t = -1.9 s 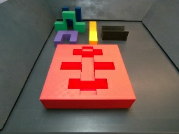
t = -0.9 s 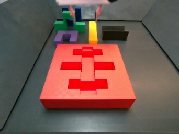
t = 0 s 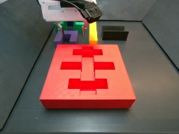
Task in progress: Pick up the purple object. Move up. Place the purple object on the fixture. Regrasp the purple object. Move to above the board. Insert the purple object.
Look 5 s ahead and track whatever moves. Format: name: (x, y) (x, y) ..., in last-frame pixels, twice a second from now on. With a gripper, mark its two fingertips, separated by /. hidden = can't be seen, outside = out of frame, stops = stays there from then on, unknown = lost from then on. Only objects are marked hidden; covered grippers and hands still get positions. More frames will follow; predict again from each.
purple U-shaped block: (66, 38) (66, 38) (66, 38) (66, 38) (66, 38) (66, 37) (65, 33) (65, 30) (70, 23) (82, 14) (92, 11)
gripper: (82, 36)/(64, 36) (81, 39)/(63, 39) (82, 42)/(65, 43) (80, 43)/(69, 43) (78, 44)/(70, 44) (77, 44)/(69, 44) (76, 43)/(68, 43) (75, 34)/(66, 34) (84, 27)/(75, 28) (97, 16)/(87, 17) (106, 13)/(96, 13)

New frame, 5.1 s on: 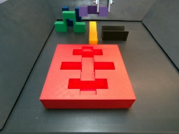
purple U-shaped block: (93, 11) (102, 10) (109, 10) (113, 14) (116, 19) (117, 22) (119, 24) (120, 26) (118, 28) (116, 28) (116, 28)
gripper: (108, 12)/(98, 12) (116, 9)/(106, 10) (124, 6)/(114, 6) (128, 7)/(118, 8) (130, 17)/(121, 18) (130, 19)/(122, 20) (133, 21)/(124, 22) (134, 23)/(126, 23) (131, 25)/(123, 25) (132, 26)/(117, 26) (137, 22)/(118, 22)

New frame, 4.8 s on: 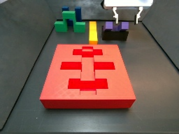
gripper: (135, 24)/(117, 24) (136, 22)/(118, 22) (135, 22)/(117, 21) (134, 21)/(117, 20) (132, 23)/(114, 23) (133, 21)/(115, 22) (136, 23)/(118, 24) (135, 25)/(117, 26) (133, 26)/(116, 27) (129, 25)/(121, 26) (131, 24)/(123, 24)

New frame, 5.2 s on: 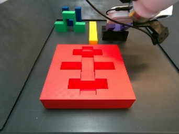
purple U-shaped block: (119, 26) (119, 24) hidden hidden hidden (83, 0) (76, 0) (77, 11) (81, 42) (83, 59) (88, 67)
gripper: (130, 24)/(122, 24) (131, 23)/(123, 24) outside outside outside outside outside outside (110, 31)/(90, 31) (110, 49)/(91, 49) (116, 58)/(97, 58)

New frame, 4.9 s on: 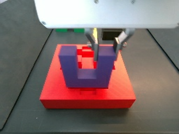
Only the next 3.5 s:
purple U-shaped block: (87, 67) (92, 66) (93, 67) (91, 68) (89, 69) (87, 70) (87, 73) (87, 78)
gripper: (113, 57)/(95, 57) (119, 57)/(101, 57) (118, 57)/(101, 58) (115, 60)/(98, 60) (115, 61)/(98, 61) (111, 61)/(94, 61) (111, 63)/(94, 63) (110, 69)/(94, 69)

